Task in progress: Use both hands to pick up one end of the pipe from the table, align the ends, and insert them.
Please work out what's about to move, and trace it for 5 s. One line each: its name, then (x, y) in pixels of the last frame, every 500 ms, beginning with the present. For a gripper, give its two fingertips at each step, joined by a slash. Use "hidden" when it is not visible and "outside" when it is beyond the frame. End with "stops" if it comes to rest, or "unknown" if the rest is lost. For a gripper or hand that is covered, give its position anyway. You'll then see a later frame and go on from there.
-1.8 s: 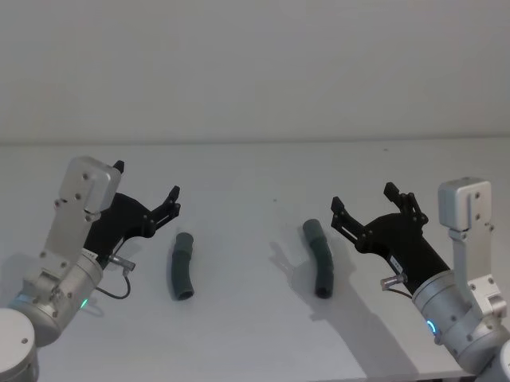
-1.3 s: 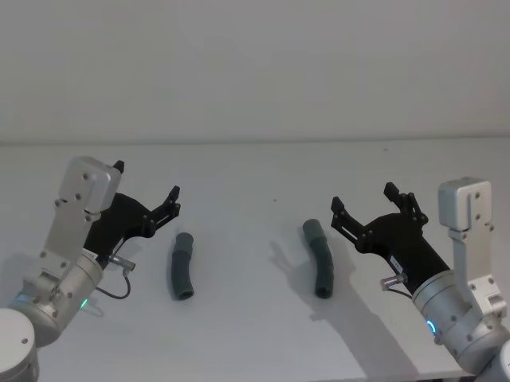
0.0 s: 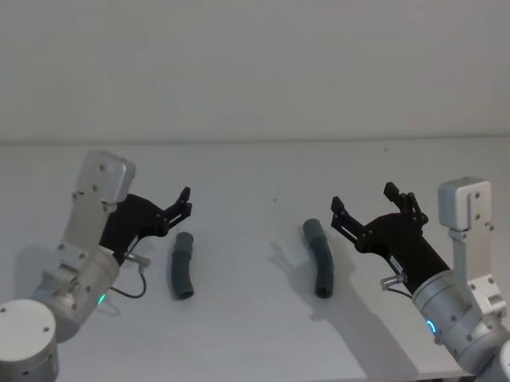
robot's left gripper: (135, 168)/(187, 190) (158, 181)/(210, 201) (160, 197)/(212, 218) (154, 216)/(207, 237) (158, 223)/(211, 240) (158, 230)/(211, 243) (161, 233)/(213, 243) (162, 228)/(214, 234) (163, 230)/(213, 235) (167, 233)/(217, 239) (170, 240)/(219, 246)

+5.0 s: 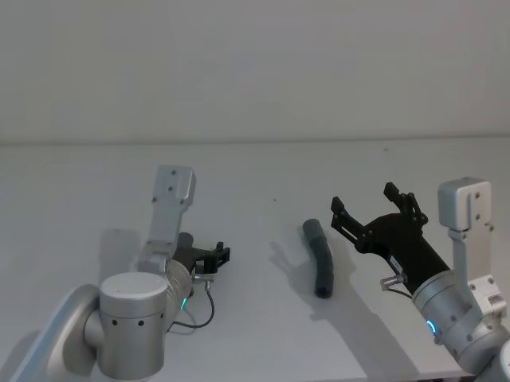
gray hose with white connector: (182, 263) (187, 264) (191, 264) (194, 263) (189, 244) (181, 213) (175, 204) (170, 215) (160, 232) (158, 240) (162, 240)
robot's left gripper: (170, 240)/(219, 246) (182, 244)/(209, 247) (187, 245)/(204, 247) (188, 246)/(204, 248) (186, 224)/(202, 228) (181, 189)/(197, 194) (185, 177)/(199, 187) (185, 194)/(196, 207) (180, 219)/(187, 233) (178, 227)/(183, 241) (184, 226)/(189, 240)

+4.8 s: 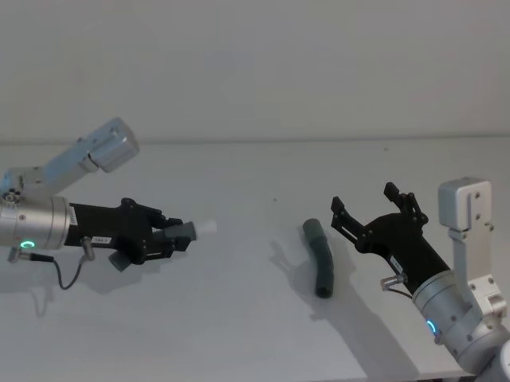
robot's right gripper: (335, 200)/(387, 184) (333, 202)/(384, 187) (320, 218)/(370, 206) (308, 241)/(356, 225) (303, 245)/(350, 228) (305, 249)/(351, 233) (306, 249)/(352, 234) (301, 253)/(346, 238) (305, 253)/(336, 242) (314, 256)/(325, 252) (316, 246)/(326, 242)

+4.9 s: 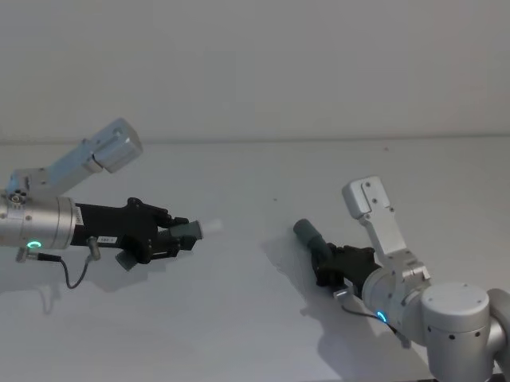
gray hose with wide socket: (320, 254) (317, 224) (310, 200) (300, 196) (291, 198) (288, 215) (288, 233) (287, 230) (288, 223) (289, 216) (284, 209)
robot's right gripper: (316, 251)/(326, 247) (314, 225)/(323, 220) (306, 203)/(315, 196) (296, 197)/(303, 186) (288, 202)/(293, 189) (286, 217)/(288, 203) (286, 238)/(286, 223) (282, 234)/(282, 220) (287, 224)/(286, 211) (284, 221)/(283, 208) (279, 214)/(279, 202)

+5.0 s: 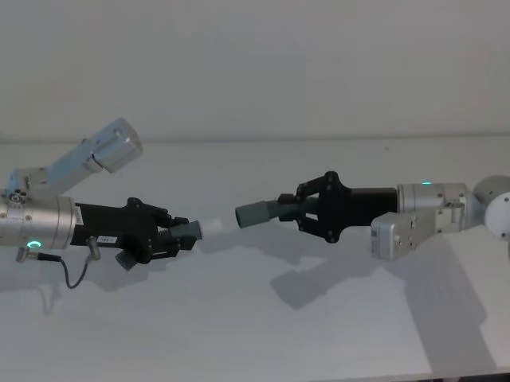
gray hose with white connector: (167, 240) (167, 240) (168, 239) (171, 238) (174, 238) (178, 237) (180, 235) stops
robot's left gripper: (187, 226)/(193, 240) (187, 226)/(193, 240) (189, 225)/(195, 239) (192, 224)/(197, 238) (195, 225)/(200, 239) (198, 225)/(203, 238) (200, 222)/(205, 236) stops

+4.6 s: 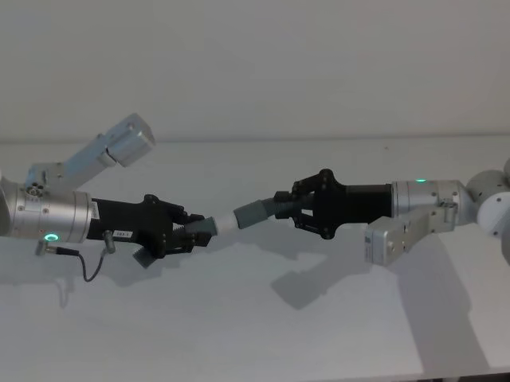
gray hose with wide socket: (281, 208) (281, 205) (281, 202) (280, 201) (280, 201) (280, 201) (284, 202) (289, 203) (295, 204) (293, 214) (291, 226)
robot's right gripper: (275, 211)/(274, 199) (275, 207)/(274, 195) (275, 205)/(275, 193) (275, 205)/(275, 193) (275, 205)/(275, 193) (276, 205)/(275, 193) (278, 202)/(278, 191) (294, 205)/(294, 192) (293, 205)/(293, 192) (285, 219)/(285, 206) (284, 232)/(284, 220)

